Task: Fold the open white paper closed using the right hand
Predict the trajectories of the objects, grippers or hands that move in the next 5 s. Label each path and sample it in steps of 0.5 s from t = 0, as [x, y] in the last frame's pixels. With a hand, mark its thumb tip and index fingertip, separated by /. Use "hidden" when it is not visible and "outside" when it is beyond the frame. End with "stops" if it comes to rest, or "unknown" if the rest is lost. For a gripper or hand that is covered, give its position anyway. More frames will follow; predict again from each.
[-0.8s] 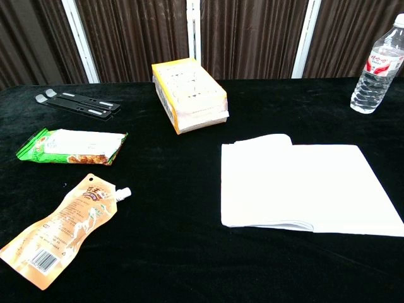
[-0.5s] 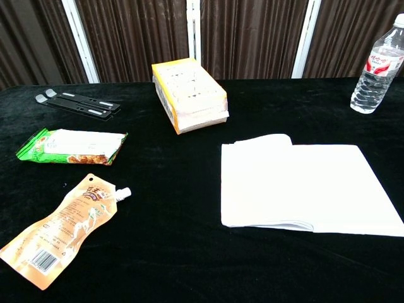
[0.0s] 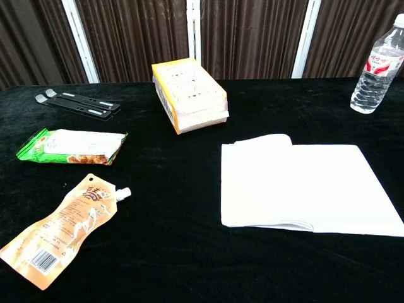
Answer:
white paper notebook: [304, 187] [304, 187] [304, 187] [304, 187] [304, 187] [304, 187] [304, 187] [304, 178] [322, 165] [351, 140] [360, 172]
robot hand with orange fingertips: outside [325, 164]/[314, 100] [292, 189]/[282, 124] [278, 217]/[265, 151] [276, 231]/[262, 166] [274, 229]/[261, 166] [269, 230]/[258, 165] [268, 215]/[261, 150] [283, 180]/[285, 121] [353, 146]/[359, 84] outside

